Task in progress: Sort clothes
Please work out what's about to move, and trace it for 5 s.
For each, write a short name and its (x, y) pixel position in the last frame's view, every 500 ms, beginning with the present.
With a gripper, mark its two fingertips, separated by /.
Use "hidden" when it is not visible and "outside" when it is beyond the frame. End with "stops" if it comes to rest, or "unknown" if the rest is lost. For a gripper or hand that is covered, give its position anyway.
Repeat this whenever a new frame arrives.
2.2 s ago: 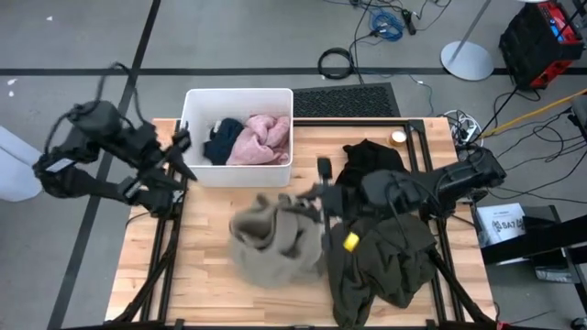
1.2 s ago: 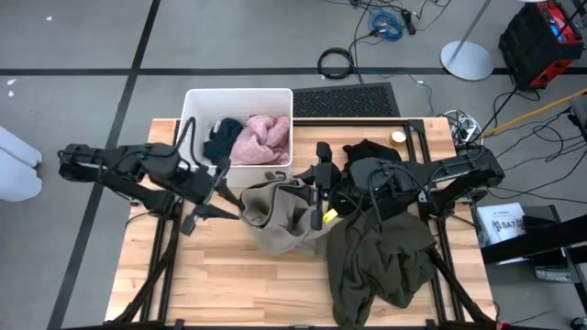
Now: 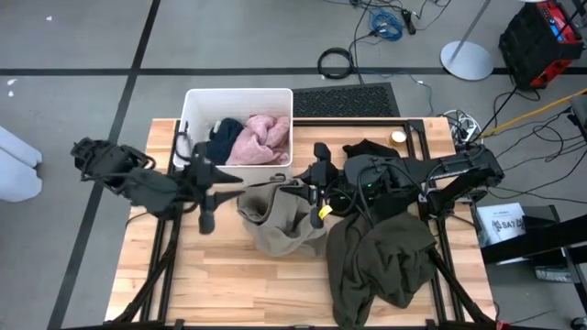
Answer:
beige garment: (282, 216) (282, 216) (282, 216) (282, 217) (272, 215) (263, 213) (268, 227) (276, 243) stops
robot's left gripper: (244, 180)/(246, 191) (246, 182)/(248, 192) (247, 177)/(250, 194) (256, 194)/(258, 210) (249, 175)/(249, 176) (239, 179)/(239, 180) (247, 294)/(246, 295) (251, 241)/(251, 242) (257, 220)/(257, 221) (257, 218)/(258, 220) (255, 222)/(255, 225)
robot's right gripper: (281, 186)/(282, 183) (281, 185)/(282, 182) (282, 185)/(282, 183) (282, 186)/(282, 183) (276, 171)/(277, 168) (275, 195)/(275, 192) (283, 298)/(283, 295) (283, 233)/(284, 231) (291, 217)/(292, 215) (293, 211)/(294, 209) (296, 212)/(301, 205)

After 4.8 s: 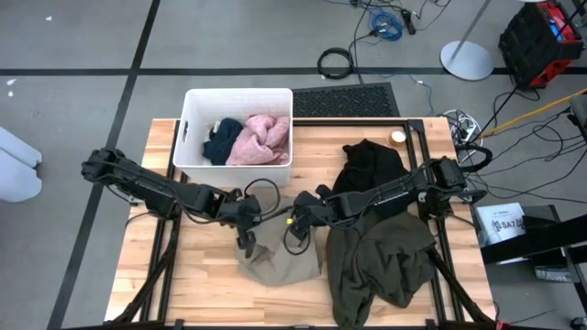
beige garment: (279, 242) (278, 245) (277, 245) (277, 245) (277, 247) (277, 250) (278, 253) (280, 248) (279, 226) (272, 159) (272, 120)
robot's left gripper: (255, 222)/(256, 225) (255, 221)/(256, 224) (252, 196)/(254, 202) (250, 199)/(251, 207) (255, 200)/(256, 208) (255, 200)/(256, 208) (255, 200)/(256, 208) (254, 202)/(255, 210) (235, 188)/(238, 195) (222, 180)/(224, 187) (221, 179)/(224, 186)
robot's right gripper: (297, 212)/(300, 207) (294, 214)/(301, 203) (292, 215)/(301, 202) (287, 207)/(295, 193) (288, 212)/(296, 200) (292, 214)/(296, 207) (294, 219)/(294, 219) (287, 217)/(287, 217) (281, 215)/(281, 215) (281, 132)/(281, 132) (297, 15)/(297, 15)

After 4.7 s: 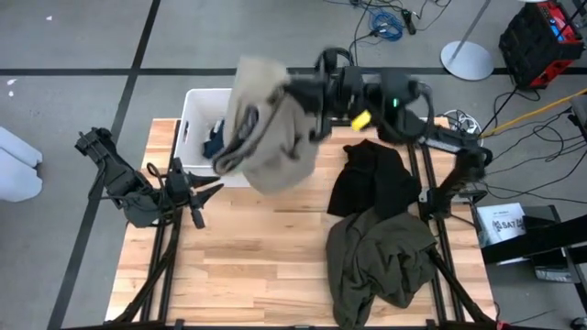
beige garment: (269, 128) (274, 114) (280, 99) (303, 139) (294, 192) (303, 212) (292, 225) (293, 221) (293, 220) (293, 221) (295, 228)
robot's left gripper: (221, 179)/(224, 186) (221, 179)/(224, 186) (221, 174)/(224, 180) (224, 167)/(227, 174) (228, 183)/(230, 190) (235, 212)/(236, 219) (245, 237)/(245, 244) (249, 235)/(250, 248) (260, 233)/(264, 255) (266, 239)/(269, 251) (268, 243)/(268, 244)
robot's right gripper: (281, 79)/(281, 79) (300, 4)/(300, 4) (288, 24)/(288, 24) (298, 87)/(298, 87) (271, 164)/(271, 164) (281, 229)/(281, 229) (259, 235)/(259, 235) (267, 226)/(267, 226) (269, 225)/(269, 225) (274, 225)/(274, 225) (274, 249)/(275, 240)

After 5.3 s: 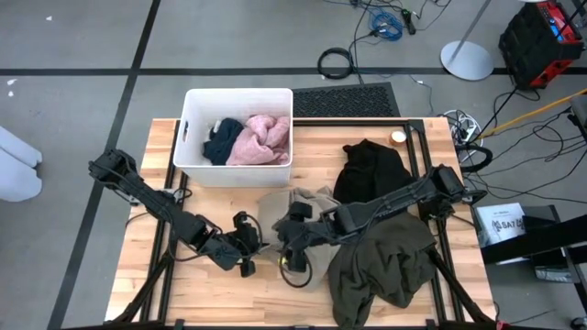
beige garment: (298, 235) (303, 237) (303, 236) (303, 233) (290, 238) (277, 243) (277, 250) (278, 257) (277, 258) (275, 256) (276, 246)
robot's left gripper: (268, 243)/(268, 243) (269, 239)/(269, 240) (268, 238)/(268, 239) (272, 250)/(273, 250) (277, 267)/(277, 268) (265, 252)/(265, 253) (268, 271)/(268, 272) (263, 277)/(263, 278) (265, 274)/(264, 275) (267, 269)/(266, 272) (257, 261)/(249, 275)
robot's right gripper: (279, 252)/(281, 233) (316, 288)/(311, 268) (318, 287)/(310, 271) (306, 273)/(306, 273) (284, 267)/(284, 266) (277, 276)/(277, 276) (277, 266)/(277, 265) (278, 266)/(276, 259) (276, 269)/(272, 247) (274, 270)/(270, 256) (278, 261)/(278, 261)

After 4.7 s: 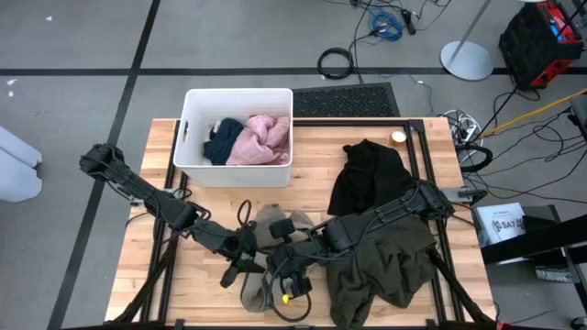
beige garment: (274, 255) (277, 241) (279, 227) (283, 208) (290, 190) (297, 196) (297, 192) (299, 195) (298, 193) (298, 191) (297, 188)
robot's left gripper: (269, 263)/(265, 272) (249, 243)/(242, 257) (244, 214)/(240, 230) (236, 198)/(237, 213) (226, 196)/(228, 212) (238, 209)/(240, 226) (246, 225)/(251, 240) (253, 222)/(260, 235) (264, 207)/(269, 221) (227, 152)/(240, 163) (212, 152)/(212, 176)
robot's right gripper: (273, 265)/(271, 261) (280, 257)/(280, 257) (282, 207)/(282, 207) (291, 180)/(291, 180) (303, 144)/(304, 144) (299, 151)/(299, 151) (300, 153)/(300, 152) (301, 159)/(302, 158) (300, 152)/(300, 151) (300, 151)/(301, 150) (300, 146)/(300, 145)

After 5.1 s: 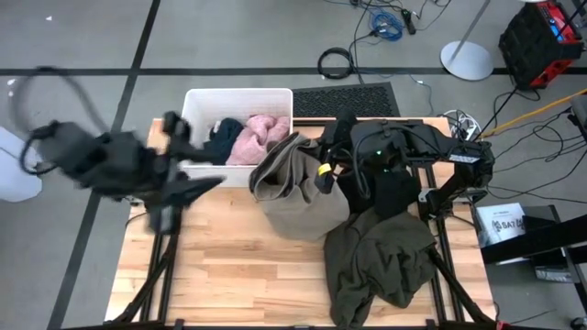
beige garment: (297, 188) (299, 188) (300, 189) (301, 190) (300, 190) (301, 190) (303, 191) (302, 191) (270, 163) (254, 231) (262, 255)
robot's left gripper: (230, 154)/(229, 176) (261, 136)/(265, 149) (268, 158)/(271, 170) (272, 154)/(276, 167) (277, 150)/(280, 173) (271, 142)/(278, 165) (269, 151)/(276, 172) (263, 162)/(263, 164) (241, 119)/(242, 120) (237, 239)/(237, 240) (239, 259)/(239, 259)
robot's right gripper: (300, 146)/(300, 145) (301, 146)/(302, 145) (303, 146)/(303, 145) (304, 144)/(305, 143) (305, 146)/(305, 146) (305, 146)/(305, 146) (305, 147)/(305, 146) (291, 151)/(291, 150) (266, 126)/(266, 126) (273, 258)/(273, 258) (272, 252)/(272, 252)

